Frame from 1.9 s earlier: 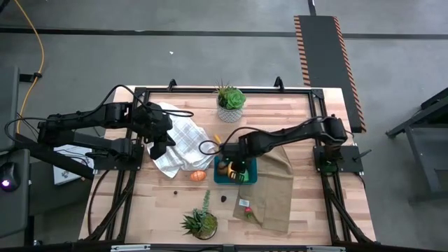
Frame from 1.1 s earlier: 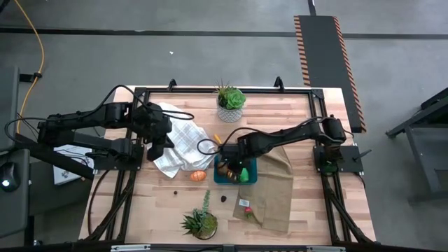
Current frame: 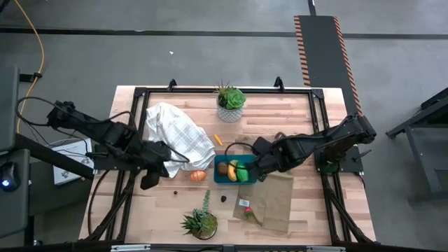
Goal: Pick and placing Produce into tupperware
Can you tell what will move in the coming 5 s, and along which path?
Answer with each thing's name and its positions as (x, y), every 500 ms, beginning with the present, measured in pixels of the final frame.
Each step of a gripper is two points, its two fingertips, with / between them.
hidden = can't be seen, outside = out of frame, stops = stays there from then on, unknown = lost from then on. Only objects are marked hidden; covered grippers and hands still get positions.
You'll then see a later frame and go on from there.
robot's left gripper: (169, 176)/(169, 176) (158, 183)/(160, 187) (159, 185)/(161, 186) (172, 186)/(174, 187) (172, 186)/(176, 189) (174, 189)/(179, 193) (171, 189)/(176, 193) (173, 190)/(177, 194) stops
robot's right gripper: (260, 158)/(263, 154) (282, 146)/(285, 143) (286, 156)/(288, 154) (286, 154)/(289, 152) (287, 155)/(289, 153) stops

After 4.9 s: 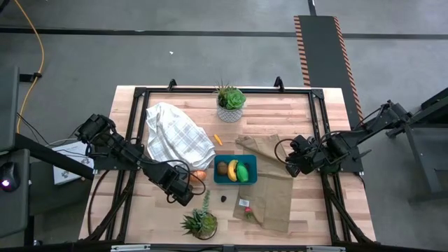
robot's left gripper: (174, 192)/(179, 195) (174, 192)/(178, 196) (174, 193)/(176, 194) (178, 198)/(179, 199) (182, 197)/(183, 199) (195, 193)/(196, 195) (203, 170)/(203, 172) (200, 137)/(200, 140) (213, 134)/(213, 136) (225, 149)/(225, 151) (231, 165)/(231, 167)
robot's right gripper: (286, 158)/(289, 156) (286, 158)/(289, 156) (286, 158)/(289, 156) (286, 158)/(288, 155) (286, 158)/(288, 155) (285, 158)/(288, 155) (284, 158)/(286, 156) (278, 156)/(280, 154) (275, 151)/(277, 149) (276, 151)/(279, 149) (282, 153)/(284, 151)

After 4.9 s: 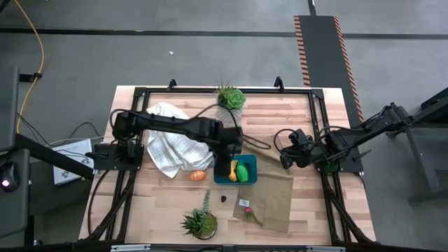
robot's left gripper: (230, 162)/(230, 164) (232, 166)/(232, 168) (232, 165)/(232, 169) (225, 165)/(225, 169) (211, 156)/(211, 156) (198, 139)/(198, 139) (188, 140)/(188, 140) (187, 166)/(187, 166) (187, 176)/(187, 176) (190, 173)/(190, 175) (189, 175)/(190, 180)

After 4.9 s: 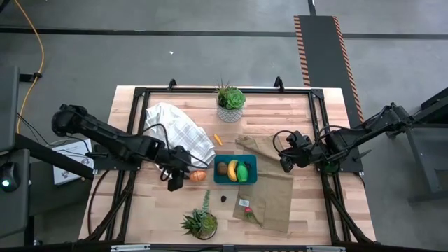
robot's left gripper: (189, 173)/(189, 179) (190, 175)/(190, 182) (191, 175)/(192, 184) (191, 172)/(193, 183) (194, 171)/(195, 184) (194, 173)/(195, 185) (196, 172)/(197, 184) (198, 172)/(198, 185) stops

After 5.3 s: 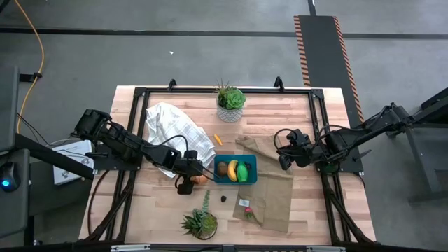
orange oval vegetable: (199, 178) (199, 178) (200, 178) (203, 180) (203, 181) (201, 178) (202, 171) (201, 157) (211, 145) (223, 146) (230, 158)
robot's left gripper: (199, 173)/(198, 183) (199, 174)/(198, 182) (199, 175)/(198, 183) (201, 176)/(199, 184) (201, 176)/(200, 185) (198, 173)/(197, 182) (199, 166)/(198, 175) (196, 154)/(195, 163) (206, 135)/(206, 145) (221, 142)/(220, 150) (226, 154)/(225, 162)

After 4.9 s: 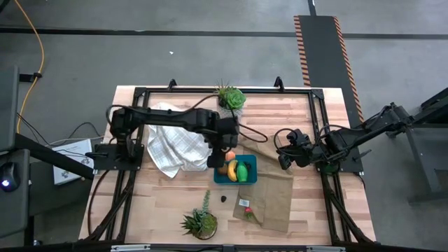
orange oval vegetable: (229, 156) (232, 165) (234, 168) stops
robot's left gripper: (225, 152)/(224, 160) (230, 164)/(229, 172) (232, 163)/(231, 171) (231, 162)/(231, 173) (231, 157)/(230, 165) (228, 156)/(228, 161) (224, 156)/(223, 159) (214, 146)/(214, 148) (198, 134)/(198, 136) (181, 124)/(181, 126) (179, 148)/(179, 150)

